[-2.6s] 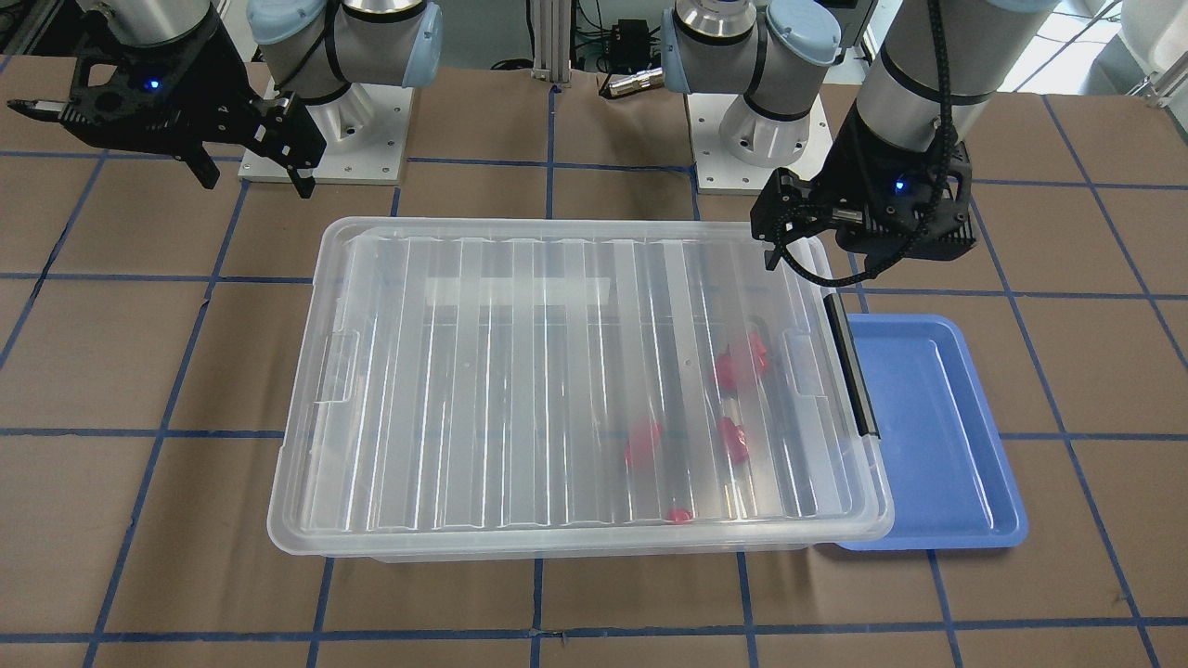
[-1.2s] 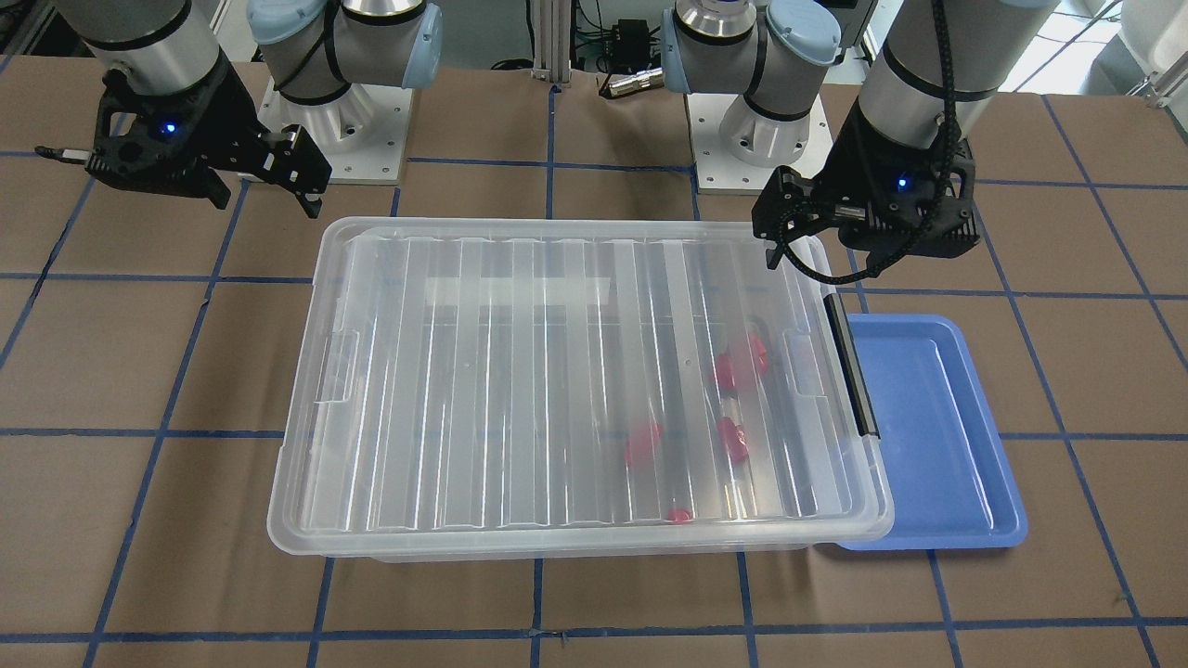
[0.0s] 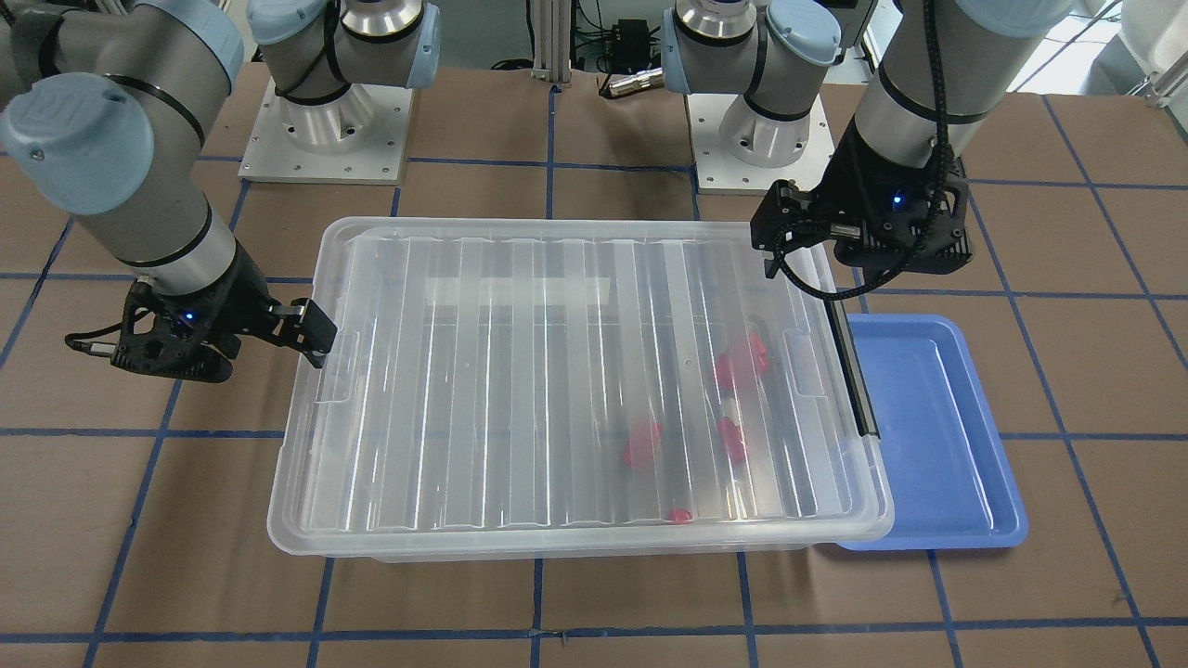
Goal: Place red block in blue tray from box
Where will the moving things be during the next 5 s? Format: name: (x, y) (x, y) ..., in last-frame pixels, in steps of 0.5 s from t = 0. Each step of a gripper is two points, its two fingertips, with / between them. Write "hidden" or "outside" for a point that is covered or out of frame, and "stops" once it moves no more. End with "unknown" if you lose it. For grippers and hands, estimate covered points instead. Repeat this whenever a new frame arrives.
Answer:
clear plastic box lid: (577, 382) (556, 382) (534, 382) (506, 382) (457, 381) (408, 381) (380, 380) (371, 380) stops
robot's left gripper: (862, 280)/(772, 272) (861, 283)/(771, 276) (862, 283)/(772, 275) (861, 284)/(771, 277) (852, 293)/(764, 289) (825, 336)/(741, 336) (799, 382)/(722, 386) (777, 391)/(709, 401) (762, 407)/(698, 418) (760, 428)/(697, 439) (762, 444)/(701, 455)
robot's right gripper: (318, 357)/(240, 348) (318, 366)/(240, 357) (299, 375)/(219, 365) (249, 377)/(166, 367) (191, 375)/(103, 369) (138, 370)/(47, 368) (118, 371)/(25, 369) (106, 370)/(14, 367) (102, 367)/(9, 363) (79, 328)/outside (78, 276)/outside

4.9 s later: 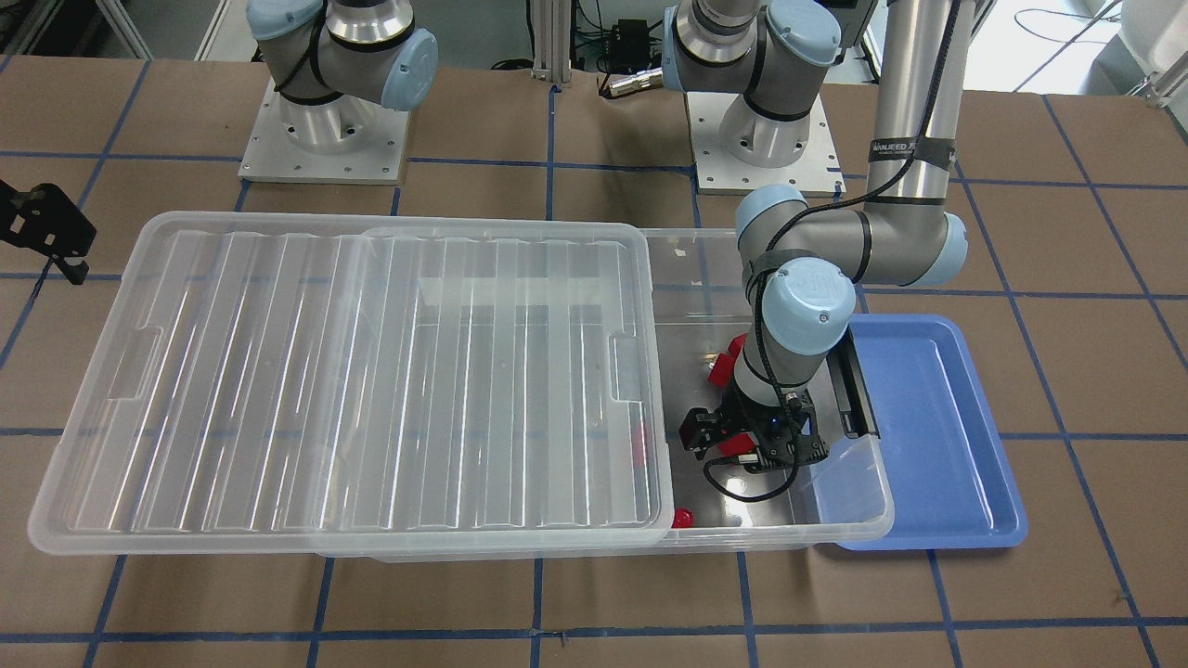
red block: (733, 442) (738, 447) (743, 432) (813, 408) (898, 383) (935, 388) (941, 413) (913, 429) (900, 435) stops
robot's left gripper: (762, 443)/(700, 454) (750, 451)/(718, 457) (750, 440)/(725, 444) (774, 399)/(746, 402) (878, 371)/(845, 371) (970, 394)/(940, 387) (931, 424)/(905, 418) (918, 430)/(891, 425) (966, 421)/(900, 413) (973, 374)/(896, 369) (914, 312)/(829, 312)
robot's right gripper: (75, 278)/outside (92, 273)/outside (102, 269)/(2, 265) (103, 268)/(4, 264) (104, 269)/(4, 265) (101, 274)/(2, 270) (100, 282)/(2, 278) (94, 289)/outside (76, 297)/outside (56, 326)/outside (72, 339)/outside

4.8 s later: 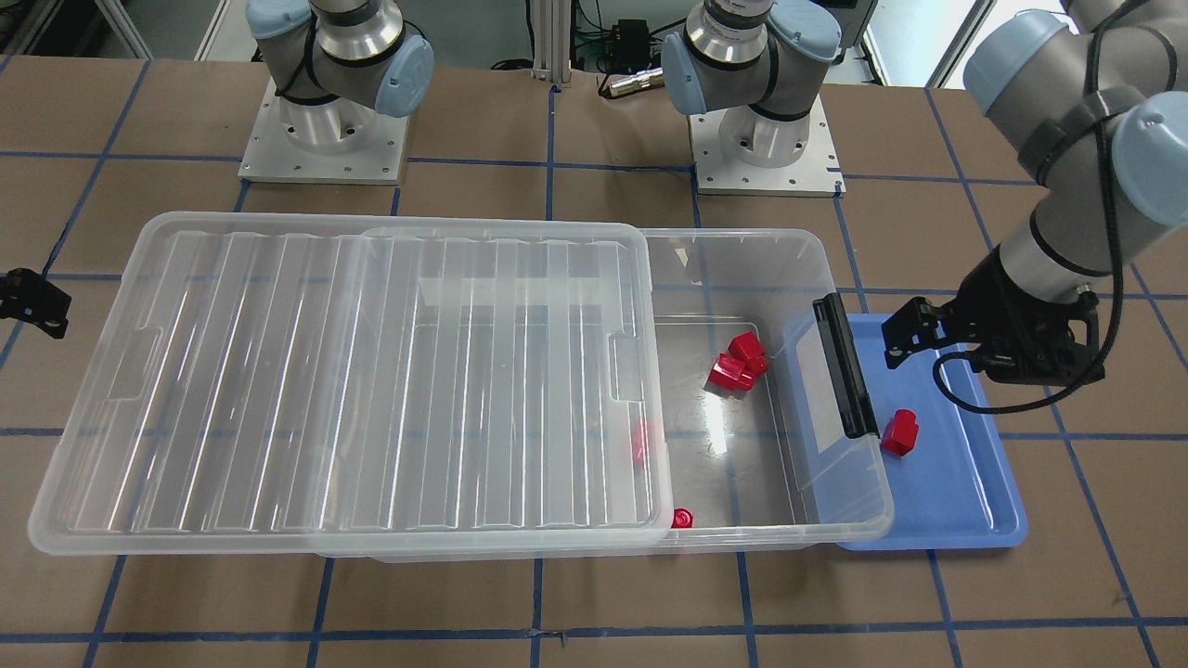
clear plastic box lid: (368, 380) (376, 380) (387, 380) (428, 382) (468, 383) (524, 383) (574, 382) stops
robot's left gripper: (939, 340)/(856, 338) (883, 269)/(794, 268) (888, 245)/(797, 244) (873, 251)/(783, 248) (880, 260)/(789, 257) (882, 259)/(791, 257) (878, 265)/(789, 263) (874, 259)/(784, 257) stops
robot's right gripper: (64, 333)/outside (85, 340)/outside (117, 337)/(32, 334) (149, 338)/(67, 331) (187, 344)/(106, 334) (245, 348)/(166, 336) (293, 347)/(214, 334) (288, 343)/(207, 329) (258, 272)/(168, 256) (291, 223)/(200, 211) (296, 198)/(204, 186)

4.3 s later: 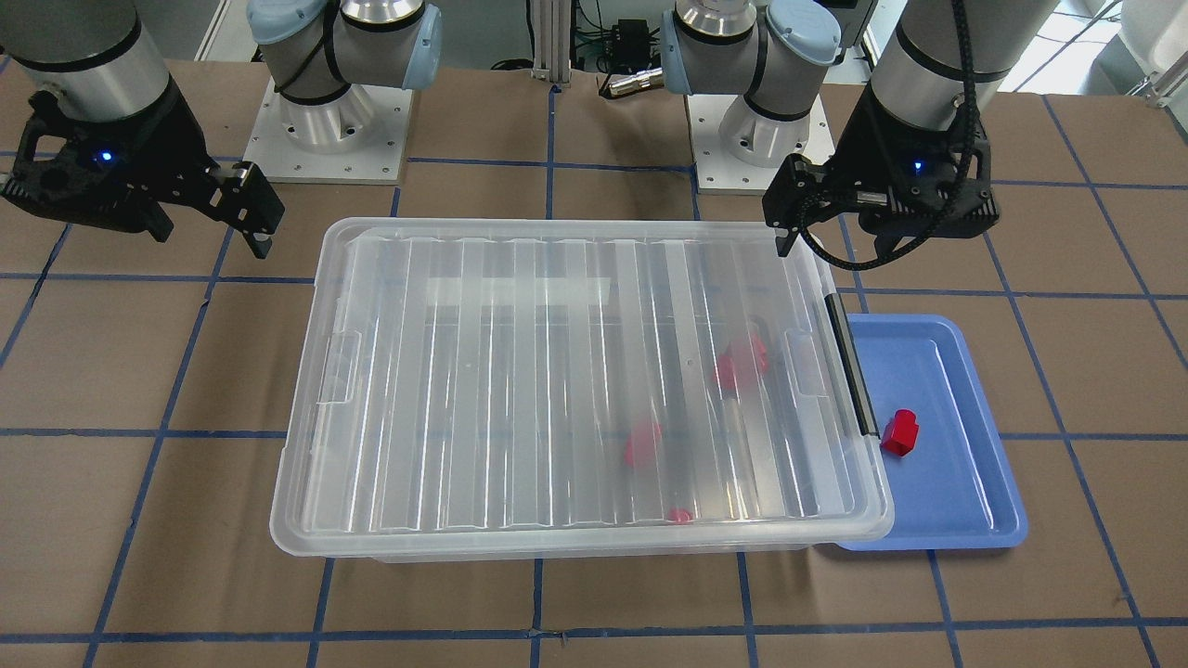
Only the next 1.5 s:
robot's right gripper: (274, 237)/(183, 222) (297, 205)/(204, 193) (299, 196)/(206, 185) (303, 194)/(210, 185)

